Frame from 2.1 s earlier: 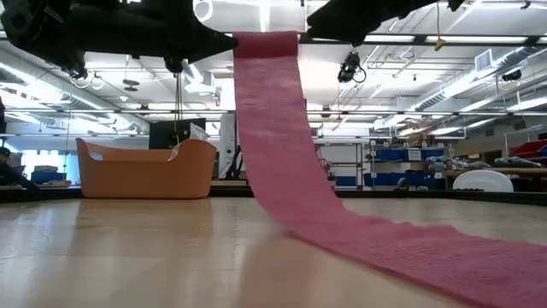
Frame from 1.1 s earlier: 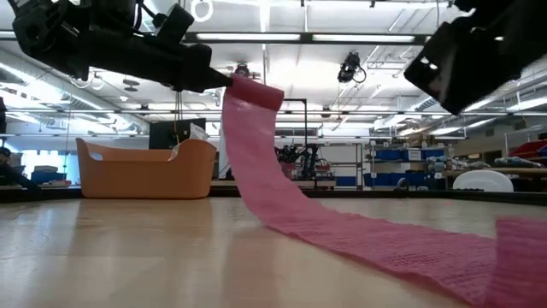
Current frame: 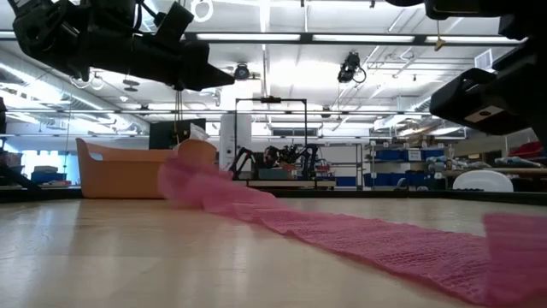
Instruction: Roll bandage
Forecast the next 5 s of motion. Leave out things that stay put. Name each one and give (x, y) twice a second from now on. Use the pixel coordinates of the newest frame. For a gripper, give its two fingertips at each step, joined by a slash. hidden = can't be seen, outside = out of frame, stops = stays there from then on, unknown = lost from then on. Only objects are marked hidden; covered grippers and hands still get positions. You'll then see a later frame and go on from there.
robot's left gripper: (234, 79)/(234, 79) (216, 110)/(216, 110) (151, 154)/(155, 151) (139, 187)/(154, 175) (143, 187)/(158, 173) (147, 194)/(162, 181) (155, 194)/(165, 187) (163, 188)/(170, 183) (159, 194)/(173, 181) (164, 184)/(175, 174) (170, 175)/(171, 174)
robot's right gripper: outside outside outside/(531, 196) outside/(524, 196) outside/(502, 195) outside/(492, 193) (543, 182)/(484, 189) outside/(493, 186) outside/(511, 188) outside/(529, 189) outside/(538, 185)

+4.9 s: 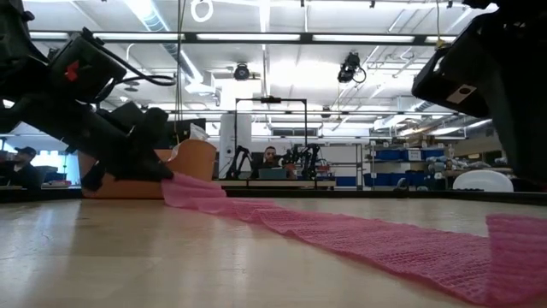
pink bandage: (374, 237) (353, 228) (302, 215) (295, 169) stops
robot's left gripper: (168, 178)/(171, 176) (186, 142)/(187, 142) (186, 59)/(186, 59) outside outside outside outside outside outside outside outside
robot's right gripper: outside/(524, 186) (528, 140)/(466, 156) (317, 31)/(324, 40) outside outside outside outside outside outside outside outside

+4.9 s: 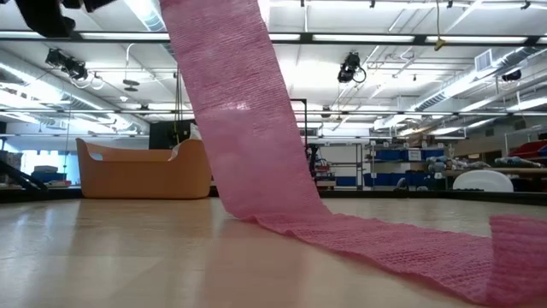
pink bandage: (294, 169) (299, 163) (295, 166) (295, 166) (295, 168) (295, 169) (295, 171) (300, 172) (316, 167) (327, 163) (328, 162)

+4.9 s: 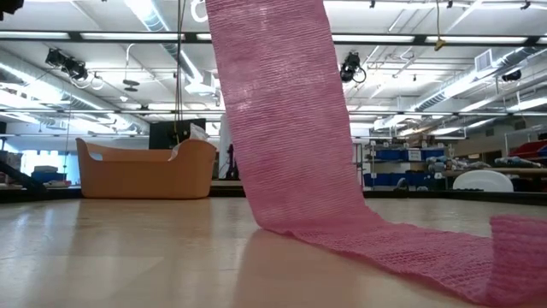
pink bandage: (328, 162) (327, 162) (328, 162) (328, 162) (327, 163) (330, 163) (316, 167) (310, 180) (306, 195) (324, 175) (320, 119)
robot's left gripper: outside outside outside outside outside outside outside outside (209, 29)/(210, 29) (208, 35)/(209, 35) (210, 81)/(210, 82)
robot's right gripper: outside outside outside outside outside outside outside outside outside/(504, 201) (544, 267)/(536, 265) outside

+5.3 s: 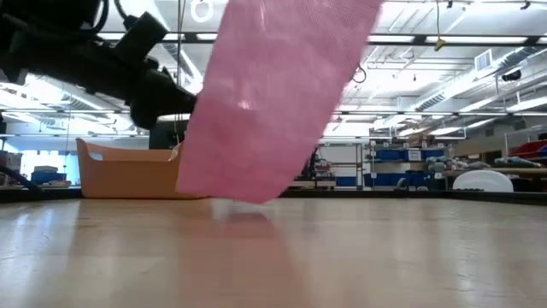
pink bandage: (269, 98) (244, 85) (230, 71) (231, 56) (228, 33) (220, 47) hidden (224, 13) (227, 54) (225, 87) (254, 94)
robot's left gripper: (206, 106)/(206, 107) (183, 108)/(183, 108) (182, 112)/(183, 112) (195, 115)/(195, 115) (190, 58)/(189, 58) (172, 88)/(171, 88) outside outside outside outside outside
robot's right gripper: outside outside outside outside outside outside outside (260, 25)/(260, 25) (260, 88)/(261, 87) (292, 54)/(293, 56) (350, 100)/(343, 103)

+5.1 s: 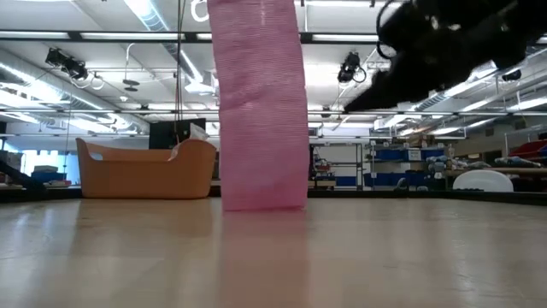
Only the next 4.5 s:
pink bandage: (262, 94) (263, 94) (262, 95) (255, 74) (248, 47) (218, 31) (241, 26) (274, 15) (282, 7) (287, 6)
robot's left gripper: outside outside outside outside outside (166, 51)/(167, 51) (188, 66)/(188, 66) (243, 32)/(243, 31) outside outside
robot's right gripper: (351, 106)/(345, 109) (318, 140)/(313, 145) (288, 186)/(283, 191) (286, 154)/(286, 154) outside outside outside outside outside (281, 21)/(283, 27)

